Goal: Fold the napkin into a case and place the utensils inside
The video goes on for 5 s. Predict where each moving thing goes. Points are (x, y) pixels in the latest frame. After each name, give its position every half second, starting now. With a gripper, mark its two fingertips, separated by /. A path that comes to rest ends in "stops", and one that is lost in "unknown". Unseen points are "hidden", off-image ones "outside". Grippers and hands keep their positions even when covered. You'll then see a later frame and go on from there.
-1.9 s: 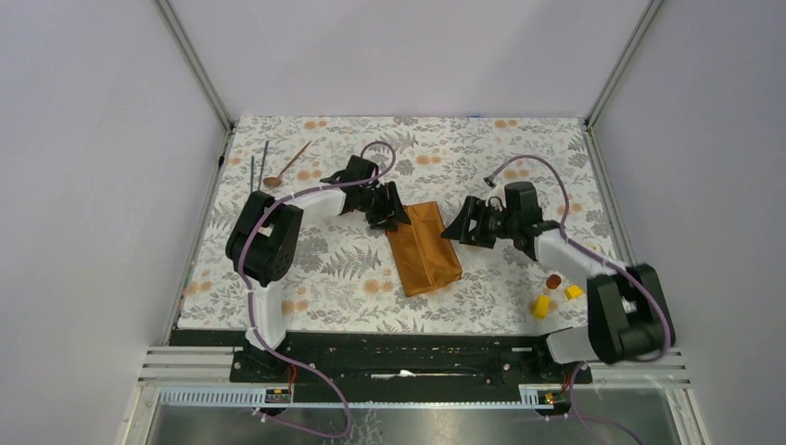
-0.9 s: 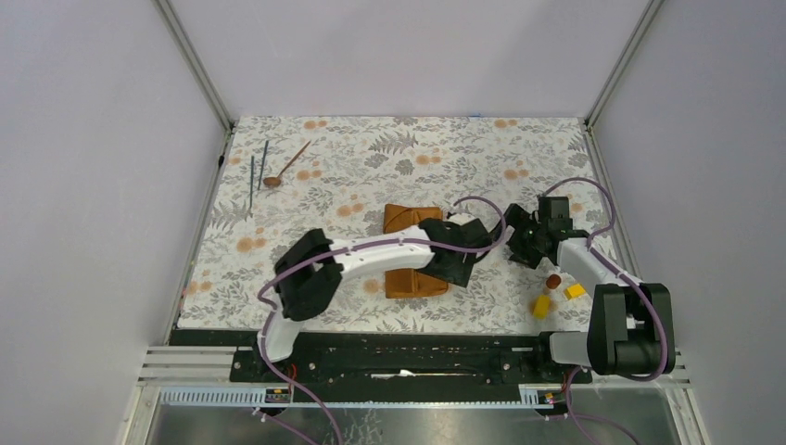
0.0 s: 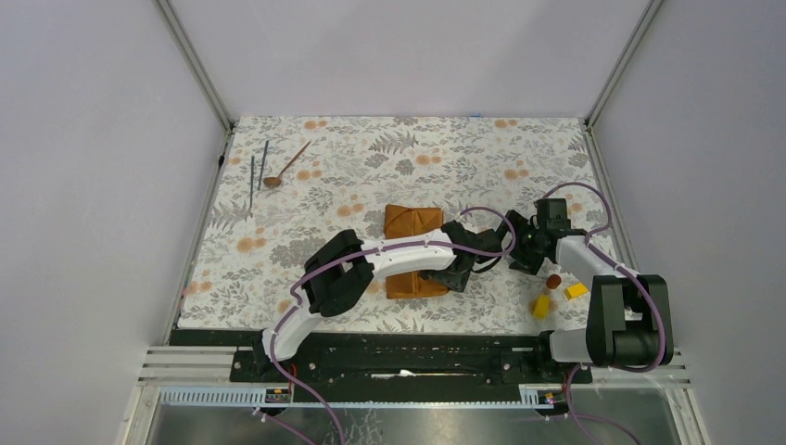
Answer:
robot's left gripper: (426, 277)/(447, 286) (428, 277)/(450, 284) (431, 278)/(451, 284) (435, 284)/(446, 287) (429, 281)/(429, 281) (429, 275)/(429, 275) (431, 274)/(431, 274) (436, 278)/(444, 280) (408, 238)/(414, 236) (404, 240)/(404, 240) (410, 236)/(410, 236)
robot's right gripper: (485, 247)/(509, 265) (483, 247)/(507, 264) (482, 246)/(506, 263) (482, 245)/(506, 262) (462, 239)/(479, 255) (432, 231)/(444, 247) (433, 227)/(440, 236) (436, 230)/(436, 230) (437, 230)/(437, 230) (437, 228)/(437, 228) (429, 222)/(429, 222)

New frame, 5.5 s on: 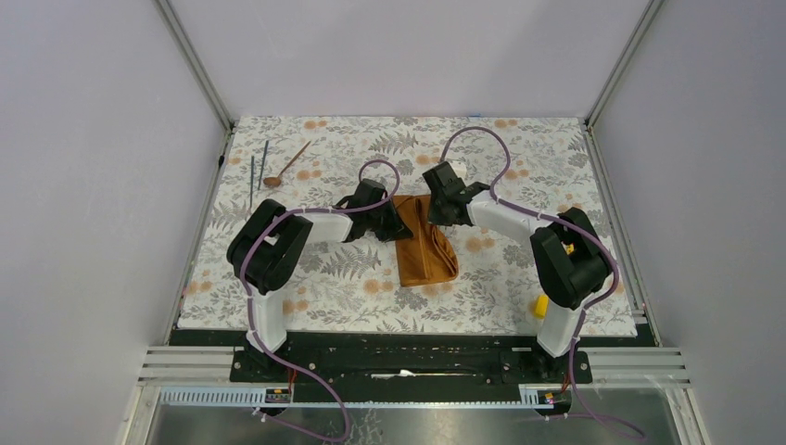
robot's left gripper: (412, 235)/(412, 235) (412, 235)/(412, 235) (415, 235)/(415, 235) (414, 236)/(414, 236) (401, 243)/(405, 241) (395, 241)/(395, 241) (396, 240)/(396, 240) (387, 244)/(395, 240) (385, 249)/(399, 241) (389, 246)/(403, 236) (397, 244)/(404, 239)
robot's right gripper: (435, 220)/(435, 220) (435, 211)/(435, 211) (421, 215)/(421, 215) (409, 220)/(409, 220) (409, 222)/(409, 222) (408, 225)/(408, 225) (401, 226)/(401, 226) stops

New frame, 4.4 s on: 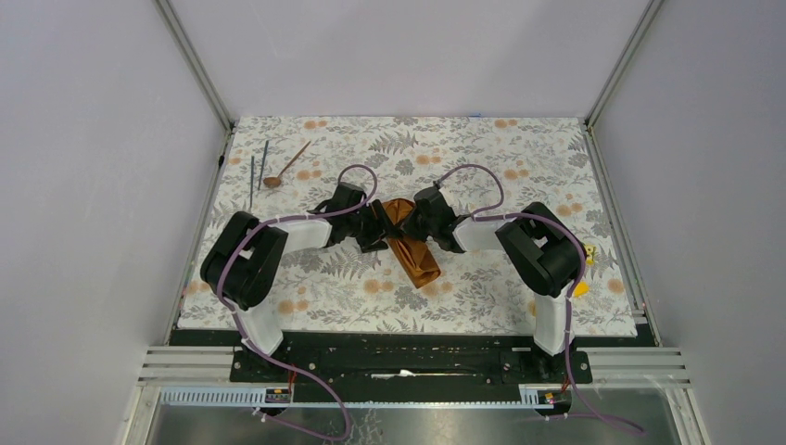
robot's left gripper: (388, 246)/(402, 236) (396, 245)/(404, 239) (399, 244)/(402, 241) (399, 244)/(402, 242) (398, 243)/(401, 241) (388, 245)/(401, 238) (373, 210)/(382, 207) (377, 214)/(383, 214) (376, 215)/(376, 215) stops
robot's right gripper: (397, 227)/(397, 227) (398, 226)/(398, 226) (396, 219)/(413, 225) (404, 202)/(421, 209) (403, 206)/(410, 210) (405, 204)/(405, 204) (401, 205)/(401, 205) (399, 206)/(399, 206) (393, 208)/(393, 208) (382, 212)/(382, 212) (381, 221)/(384, 222)

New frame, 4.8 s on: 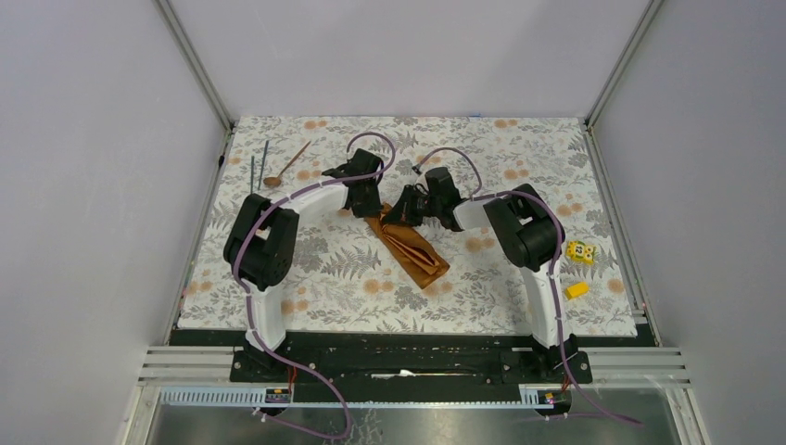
robot's right gripper: (383, 221)/(383, 221) (379, 218)/(384, 220) (381, 213)/(383, 214) (380, 220)/(380, 220) (380, 216)/(387, 219) (380, 212)/(381, 212) (372, 223)/(373, 224) (383, 217)/(383, 217) (366, 225)/(366, 225) (374, 226)/(375, 226) (376, 212)/(376, 212)

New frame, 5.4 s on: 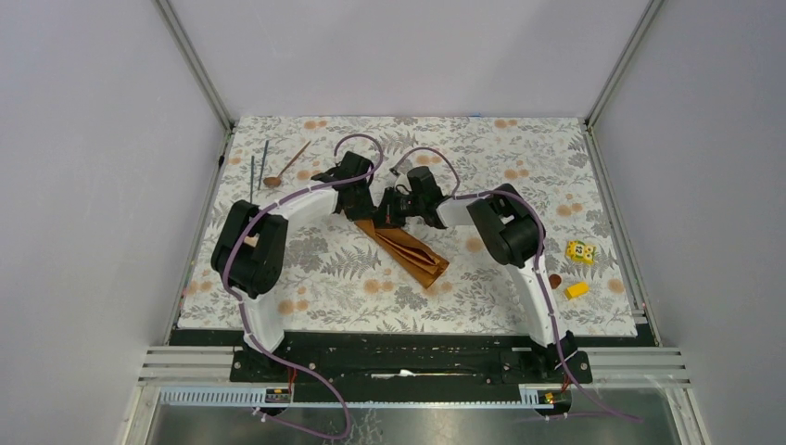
robot's left gripper: (371, 216)/(371, 216) (362, 218)/(376, 213) (362, 253)/(375, 245) (377, 254)/(385, 249) (388, 233)/(396, 227) (394, 232)/(396, 231) (390, 234)/(391, 234) stops
robot's right gripper: (367, 226)/(367, 226) (385, 221)/(389, 222) (412, 229)/(419, 230) (404, 252)/(408, 252) (406, 259)/(410, 259) (402, 252)/(414, 248) (398, 252)/(409, 242) (401, 261)/(409, 252) (398, 256)/(407, 246) (400, 258)/(408, 248) (404, 253)/(404, 253)

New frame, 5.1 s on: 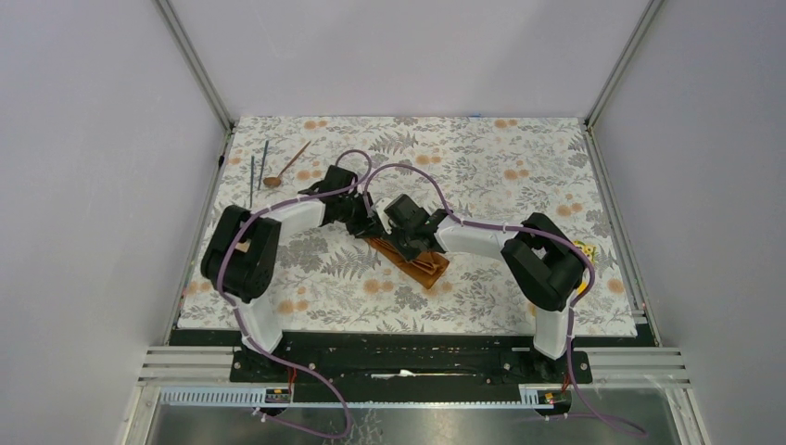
orange cloth napkin: (404, 250) (400, 250) (397, 251) (393, 252) (392, 252) (394, 255) (394, 256) (394, 256) (388, 258) (380, 261) (373, 263)
robot's left gripper: (381, 235)/(387, 231) (377, 263)/(380, 261) (385, 259)/(386, 258) (376, 262)/(379, 260) (376, 213)/(376, 213) (372, 234)/(372, 234) (372, 234)/(372, 234) (372, 234)/(372, 234) (372, 234)/(372, 234) (335, 187)/(347, 179) (328, 199)/(340, 190)
robot's right gripper: (404, 253)/(404, 253) (399, 251)/(399, 251) (390, 255)/(390, 255) (387, 261)/(387, 261) (387, 261)/(387, 261) (381, 260)/(391, 254) (394, 271)/(406, 264) (369, 264)/(387, 244) (381, 259)/(387, 253) (370, 256)/(370, 256) (379, 255)/(379, 255)

